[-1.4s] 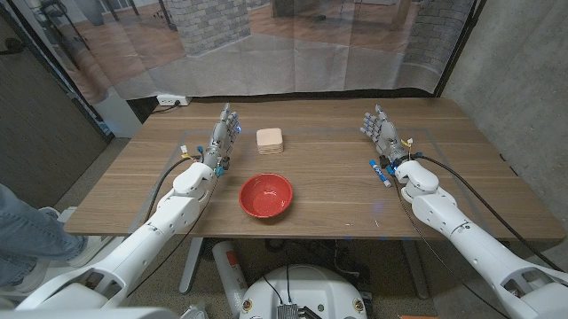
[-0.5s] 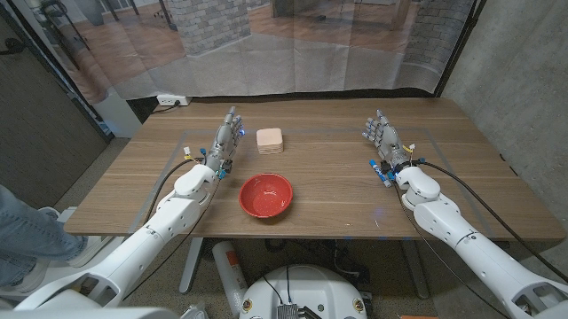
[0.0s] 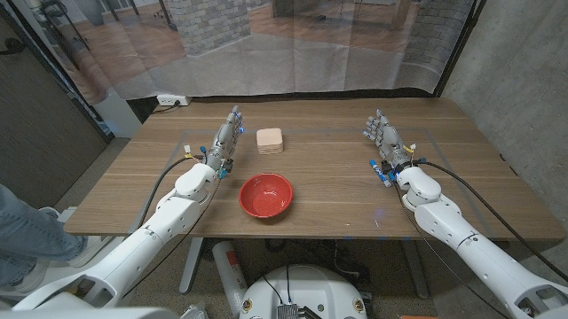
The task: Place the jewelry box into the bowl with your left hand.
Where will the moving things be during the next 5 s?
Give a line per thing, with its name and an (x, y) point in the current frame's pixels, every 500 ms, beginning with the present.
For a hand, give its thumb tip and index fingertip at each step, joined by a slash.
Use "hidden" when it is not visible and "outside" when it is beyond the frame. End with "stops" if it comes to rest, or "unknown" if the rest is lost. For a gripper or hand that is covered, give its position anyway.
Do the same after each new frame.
left robot hand: (237, 106)/(240, 113) (235, 103)/(238, 109) (234, 100)/(236, 105) (236, 98)/(236, 101) (240, 97)/(236, 96) (245, 97)/(239, 94) (251, 98)/(242, 92) (257, 100)/(246, 90) (262, 102)/(249, 90) (265, 105)/(253, 91) (268, 110)/(257, 93)

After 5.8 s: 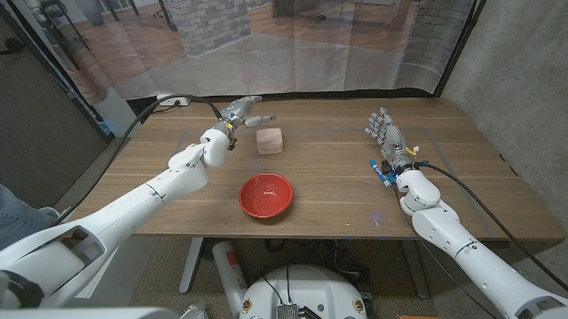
left robot hand: (276, 117)/(262, 98) (278, 121)/(264, 102) (280, 126)/(266, 106) (282, 130)/(269, 111) (286, 135)/(275, 114) (288, 138)/(278, 118) (290, 142)/(280, 121) (290, 144)/(279, 123) (289, 145)/(278, 125) (286, 147)/(279, 125) (284, 149)/(280, 126)

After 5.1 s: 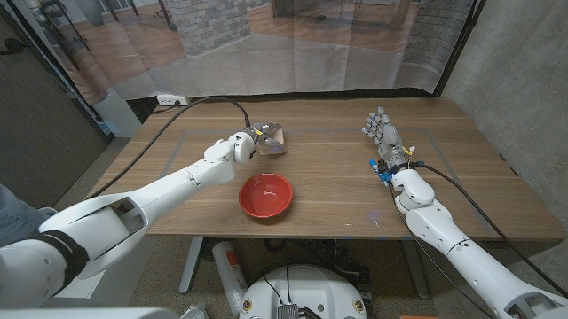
beige jewelry box: (271, 141) (271, 141) (271, 142) (270, 140) (268, 137) (267, 135) (266, 133) stops
left robot hand: (283, 149)/(280, 126) (283, 150)/(280, 126) (282, 151)/(280, 127) (282, 148)/(280, 125) (281, 145)/(278, 122) (281, 143)/(277, 120) (281, 142)/(276, 118) stops

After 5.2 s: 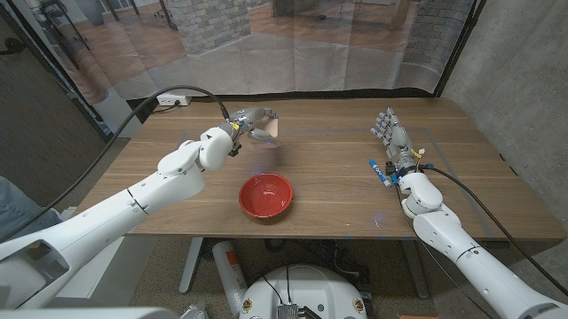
beige jewelry box: (264, 130) (264, 130) (264, 132) (266, 134) (268, 137) (269, 141) (270, 146) (269, 151) (267, 157) (265, 163) (260, 167)
left robot hand: (277, 142)/(276, 115) (277, 144)/(278, 116) (278, 146)/(278, 117) (280, 150)/(281, 119) (282, 153)/(283, 122) (283, 159)/(284, 126) (283, 163)/(286, 130) (283, 169)/(284, 135) (282, 176)/(283, 140) (280, 181)/(282, 145) (275, 186)/(276, 150)

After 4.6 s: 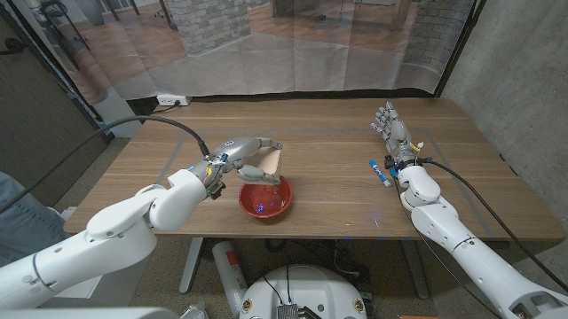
beige jewelry box: (264, 164) (259, 168) (260, 175) (262, 181) (265, 185) (266, 187) (267, 190) (268, 189) stops
left robot hand: (280, 183)/(281, 146) (274, 187)/(275, 151) (276, 193)/(276, 158) (278, 198)/(278, 164) (281, 202)/(281, 169) (283, 204)/(282, 172) (284, 206)/(283, 174) (284, 206)/(283, 173) (284, 203)/(283, 170) (285, 201)/(283, 168) (286, 198)/(283, 167)

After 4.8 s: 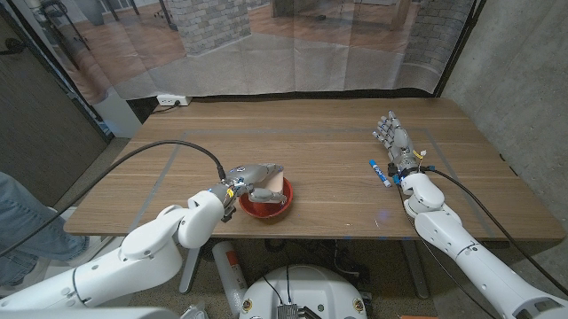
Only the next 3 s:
left robot hand: (286, 199)/(283, 167) (288, 195)/(283, 167) (288, 193)/(283, 165) (288, 193)/(282, 163) (289, 190)/(283, 160) (290, 185)/(284, 155) (290, 181)/(285, 152)

